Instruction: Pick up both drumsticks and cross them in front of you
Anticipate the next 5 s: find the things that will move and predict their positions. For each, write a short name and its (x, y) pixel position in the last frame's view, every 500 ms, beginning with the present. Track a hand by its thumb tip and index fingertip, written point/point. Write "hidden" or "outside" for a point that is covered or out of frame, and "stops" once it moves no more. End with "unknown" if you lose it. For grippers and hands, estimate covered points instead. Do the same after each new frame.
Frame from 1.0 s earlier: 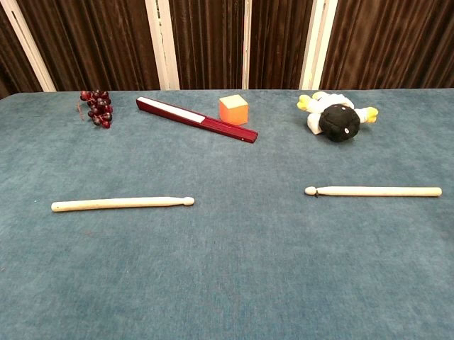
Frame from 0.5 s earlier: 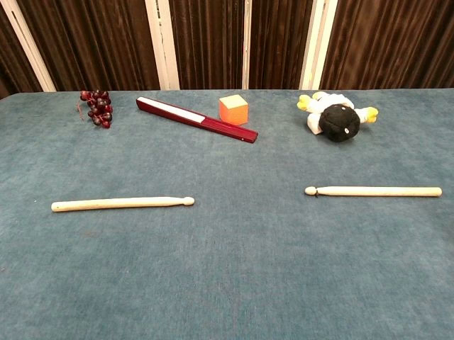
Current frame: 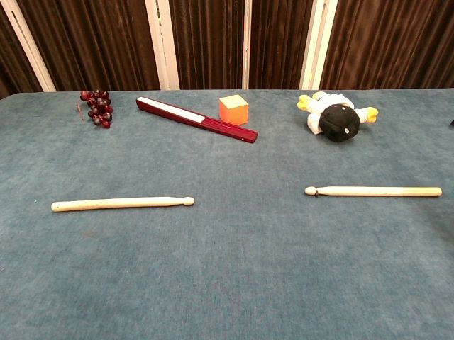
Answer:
plain wooden drumstick: (123, 203) (123, 203) (123, 203) (123, 203) (123, 203) (123, 203) (123, 203) (123, 203) (121, 208) (129, 188) (157, 136)
wooden drumstick with black band: (374, 191) (374, 191) (374, 191) (374, 192) (370, 188) (370, 183) (367, 171) (368, 169) (371, 166) (368, 163) (349, 141)
left robot hand: outside outside outside outside outside outside (62, 193)/(67, 169) (101, 209)/(99, 192) (106, 216)/(99, 204) (118, 197)/(106, 187) (144, 148)/(131, 137)
right robot hand: outside (413, 192)/(408, 169) (407, 197)/(407, 179) (402, 199)/(411, 187) (393, 199)/(407, 190) (394, 196)/(408, 186) (390, 183)/(392, 171) (391, 181)/(393, 169) (393, 178)/(395, 167) (390, 176)/(392, 164) (373, 156)/(376, 144)

